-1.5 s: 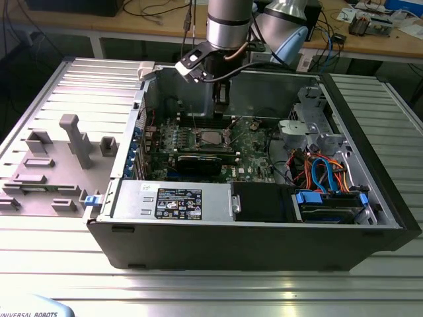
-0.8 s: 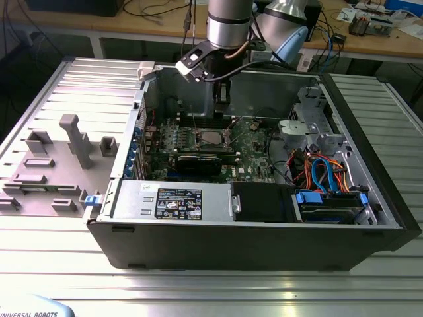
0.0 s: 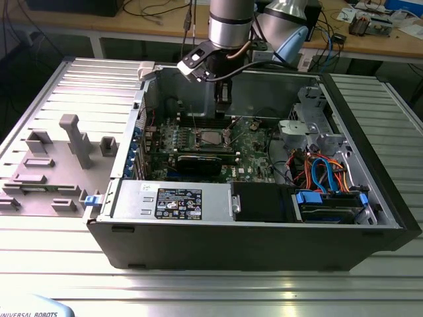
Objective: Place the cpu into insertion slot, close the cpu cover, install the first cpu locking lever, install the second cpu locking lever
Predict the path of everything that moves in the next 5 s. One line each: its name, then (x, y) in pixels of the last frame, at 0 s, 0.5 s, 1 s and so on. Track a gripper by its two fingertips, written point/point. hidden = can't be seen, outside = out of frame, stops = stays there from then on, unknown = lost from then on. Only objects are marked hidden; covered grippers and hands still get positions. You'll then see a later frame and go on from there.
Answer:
gripper: (219, 119)/(219, 118) (220, 119)/(220, 118) (222, 119)/(222, 119) (224, 119)/(224, 119) (225, 119)/(225, 119) (227, 119)/(227, 119) (228, 119)/(228, 119) stops

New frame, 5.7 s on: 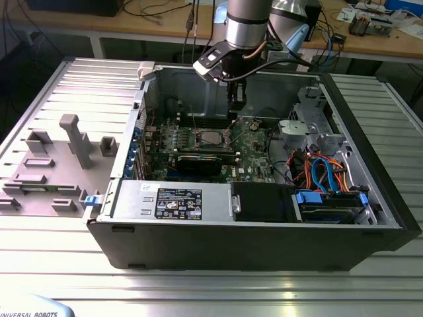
gripper: (231, 119)/(231, 118) (231, 119)/(231, 118) (232, 119)/(232, 118) (234, 119)/(234, 119) (238, 119)/(238, 119) (239, 119)/(239, 119) (240, 119)/(240, 119) stops

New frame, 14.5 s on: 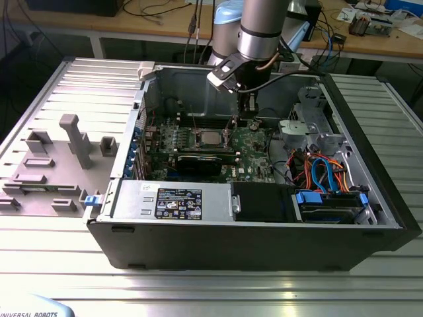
metal cpu cover: (229, 129) (229, 129) (229, 129) (228, 129) (227, 129) (223, 130) (212, 136) stops
gripper: (242, 126)/(242, 126) (241, 126)/(241, 126) (241, 126)/(241, 126) (240, 126)/(240, 126) (238, 126)/(238, 126) (236, 126)/(235, 125) (233, 126)/(233, 125) (231, 126)/(231, 125) stops

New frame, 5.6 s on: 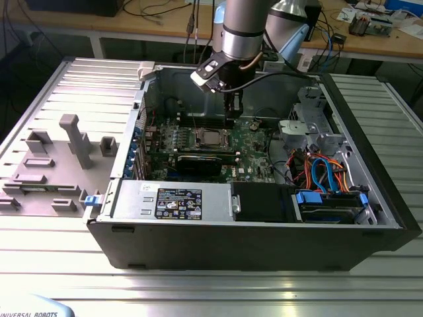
gripper: (228, 126)/(228, 126) (226, 126)/(226, 126) (223, 126)/(223, 126) (220, 126)/(220, 126) (217, 128)/(217, 127) (216, 128)/(216, 128) stops

